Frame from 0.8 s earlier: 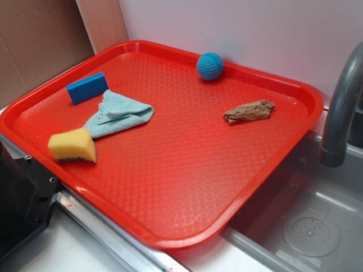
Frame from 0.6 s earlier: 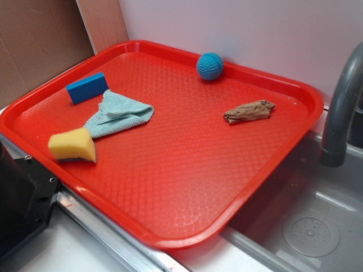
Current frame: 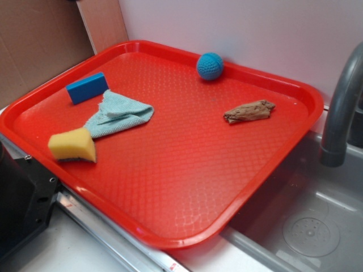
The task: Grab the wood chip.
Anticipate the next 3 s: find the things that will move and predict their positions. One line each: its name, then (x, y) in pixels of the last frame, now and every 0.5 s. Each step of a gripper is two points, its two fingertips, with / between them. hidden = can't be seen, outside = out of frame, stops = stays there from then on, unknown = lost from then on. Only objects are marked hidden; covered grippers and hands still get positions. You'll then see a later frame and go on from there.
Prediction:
brown wood chip: (249, 112) (249, 112) (249, 112) (249, 112) (251, 114) (245, 108) (216, 76)
robot's right gripper: outside (144, 14)/(172, 32) (211, 66)/(235, 85) (240, 100)/(262, 122) (247, 110)/(262, 127) (249, 112)/(262, 126) (218, 74)/(234, 86)

